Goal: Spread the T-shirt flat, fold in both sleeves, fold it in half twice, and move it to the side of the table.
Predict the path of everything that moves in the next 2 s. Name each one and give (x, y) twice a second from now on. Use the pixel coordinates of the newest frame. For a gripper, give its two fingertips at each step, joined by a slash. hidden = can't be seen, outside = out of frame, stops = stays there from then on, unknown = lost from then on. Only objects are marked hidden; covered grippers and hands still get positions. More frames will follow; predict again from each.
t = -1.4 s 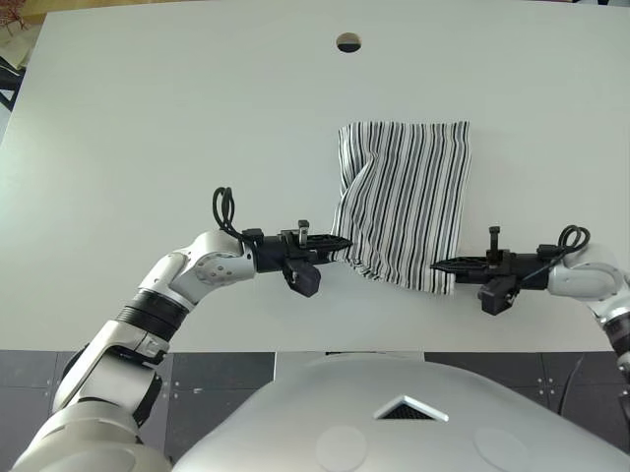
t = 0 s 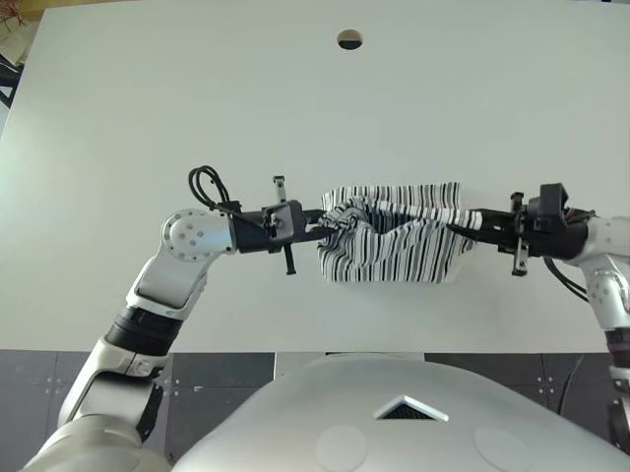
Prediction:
striped T-shirt: (394, 234) (388, 220) (334, 173) (333, 168) (458, 153)
left gripper: (340, 229)/(338, 218) (332, 193)/(332, 181) (275, 133)/(269, 132) (259, 121)/(240, 113) (199, 51)/(163, 49)
right gripper: (446, 225)/(451, 218) (435, 194)/(443, 184) (471, 127)/(488, 111) (355, 155)/(360, 131) (450, 144)/(453, 130)

